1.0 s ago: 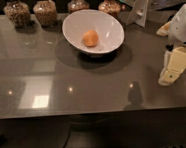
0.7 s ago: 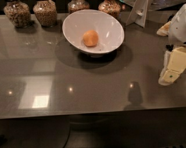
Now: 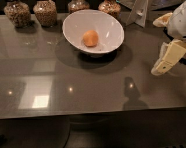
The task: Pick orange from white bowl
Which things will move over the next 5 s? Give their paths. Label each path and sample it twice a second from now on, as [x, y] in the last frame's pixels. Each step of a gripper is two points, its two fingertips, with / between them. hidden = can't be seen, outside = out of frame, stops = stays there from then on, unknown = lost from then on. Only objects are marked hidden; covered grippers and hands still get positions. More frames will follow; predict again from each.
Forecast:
robot gripper with cream fingers: [155, 73]/[154, 23] [135, 56]/[141, 10] [114, 42]/[126, 3] [103, 37]/[116, 3] [97, 35]/[110, 6] [91, 35]/[104, 11] [87, 36]/[99, 16] [85, 38]/[95, 20] [85, 40]/[94, 24] [84, 42]/[92, 26] [84, 44]/[91, 29]

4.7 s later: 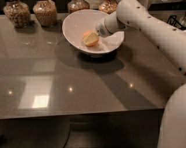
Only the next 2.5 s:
orange: [91, 38] [91, 38] [91, 38] [91, 38] [91, 38] [91, 34]
robot gripper with cream fingers: [83, 42]/[92, 27] [84, 45]/[91, 30] [85, 45]/[91, 31] [85, 45]/[91, 33] [86, 45]/[90, 34] [87, 42]/[90, 30]

